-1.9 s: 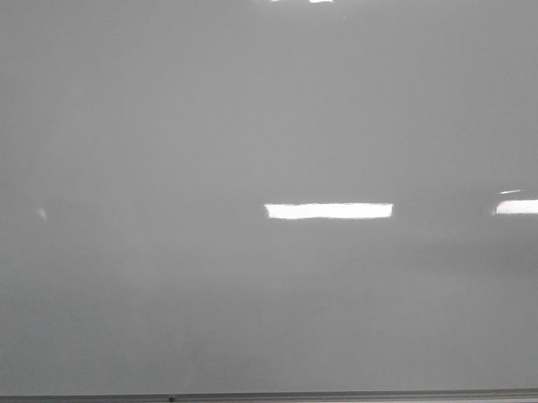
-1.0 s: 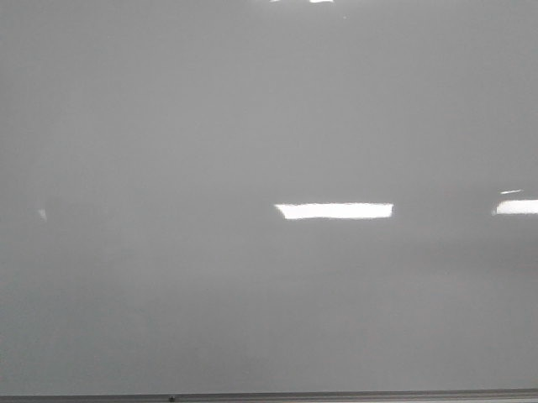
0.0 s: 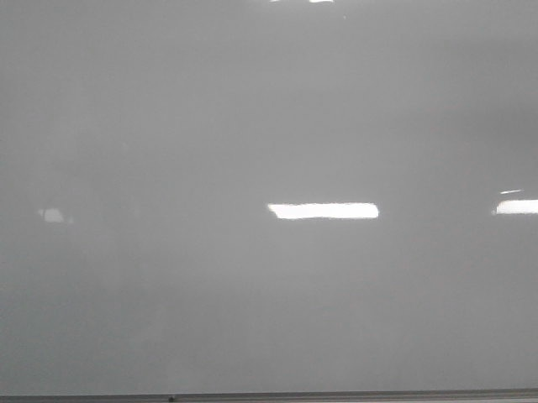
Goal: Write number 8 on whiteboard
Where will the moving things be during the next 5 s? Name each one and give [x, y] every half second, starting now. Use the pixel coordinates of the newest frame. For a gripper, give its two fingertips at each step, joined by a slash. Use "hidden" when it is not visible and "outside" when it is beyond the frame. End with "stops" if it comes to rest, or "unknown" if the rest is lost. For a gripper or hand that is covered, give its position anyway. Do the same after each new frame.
white marker with black cap and taped red ball: hidden hidden hidden hidden hidden hidden hidden [3, 17] [171, 101] [269, 129] [287, 131]
robot's left gripper: outside outside outside outside outside outside outside outside [117, 177]/[117, 185] [214, 183]/[212, 195] [219, 185]/[217, 197]
robot's right gripper: outside outside outside outside outside outside outside outside outside [425, 118]/[412, 95] [328, 101]/[330, 90]

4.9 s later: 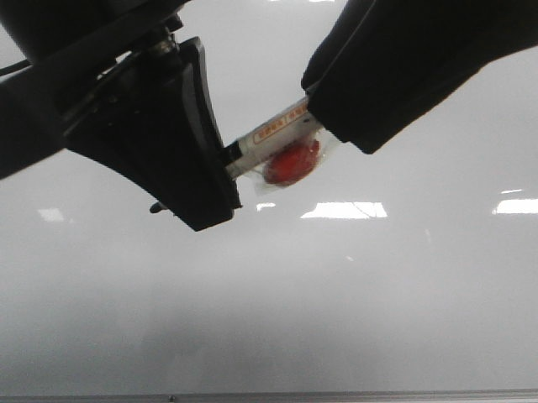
white marker with black cap and taped red ball: [284, 130] [301, 135] [420, 104] [477, 47] [426, 39] [412, 111] [416, 97] [387, 33] [372, 11] [388, 9] [400, 13]
robot's left gripper: [219, 185]/[217, 197] [220, 179]/[216, 203] outside outside outside outside outside outside outside [325, 68]/[341, 100] [334, 68]/[343, 83]
robot's right gripper: [328, 103]/[330, 90] [327, 98]/[328, 92] [514, 50]/[522, 46] [513, 5]/[530, 8] [454, 9]/[471, 11] [480, 88]/[497, 87] [424, 75]/[441, 74] [413, 3]/[429, 3] outside outside outside

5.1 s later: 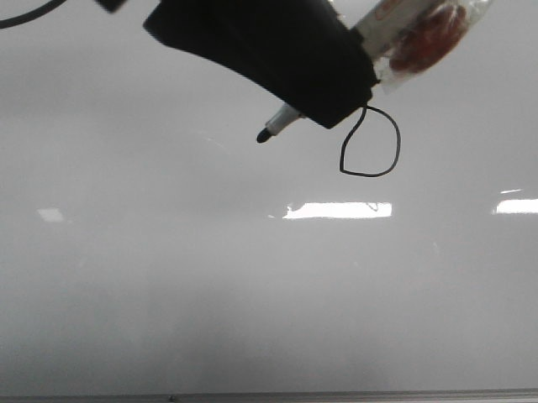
white marker with black cap and taped red ball: [402, 13] [185, 15] hidden hidden hidden hidden hidden hidden hidden hidden hidden
robot's left gripper: [335, 72]/[341, 83] [159, 58]/[164, 65] outside outside outside outside outside outside stops

